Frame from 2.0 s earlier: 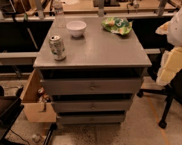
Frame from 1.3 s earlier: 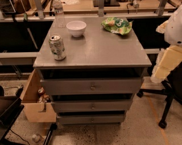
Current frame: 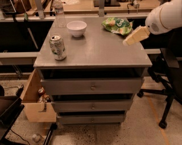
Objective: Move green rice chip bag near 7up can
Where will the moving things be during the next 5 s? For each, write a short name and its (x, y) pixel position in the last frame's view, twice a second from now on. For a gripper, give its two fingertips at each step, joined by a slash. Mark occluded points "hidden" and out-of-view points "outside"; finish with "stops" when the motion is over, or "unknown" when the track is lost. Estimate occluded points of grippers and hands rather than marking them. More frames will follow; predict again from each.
robot gripper: (125, 44)/(135, 30) (122, 37)/(131, 24) (117, 33)/(127, 22) (110, 34)/(121, 22) (103, 41)/(114, 26) (106, 35)/(116, 22) (112, 24)/(122, 13) (111, 24)/(120, 13) (107, 26)/(115, 16) (105, 30)/(113, 20) (104, 34)/(111, 23)

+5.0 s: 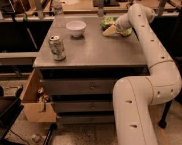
green rice chip bag: (116, 26) (115, 26) (113, 27) (114, 26) (115, 25) (120, 21) (125, 17) (129, 15) (123, 26) (116, 35) (106, 41)
robot gripper: (104, 34)/(111, 23) (106, 32)/(111, 24) (108, 30)/(111, 25) (109, 28)/(111, 24) (111, 27)/(112, 23) (116, 23)/(118, 19) (121, 19)/(124, 14) (126, 18)/(129, 11) (121, 29)/(124, 20) (115, 38)/(118, 28) (107, 46)/(109, 34)

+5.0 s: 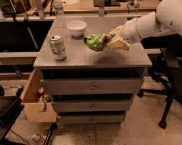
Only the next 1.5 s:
green rice chip bag: (106, 41) (96, 45) (92, 46) (92, 45)
robot gripper: (107, 46)/(109, 34) (97, 48)/(99, 38) (93, 49)/(95, 39) (93, 49)/(93, 38)

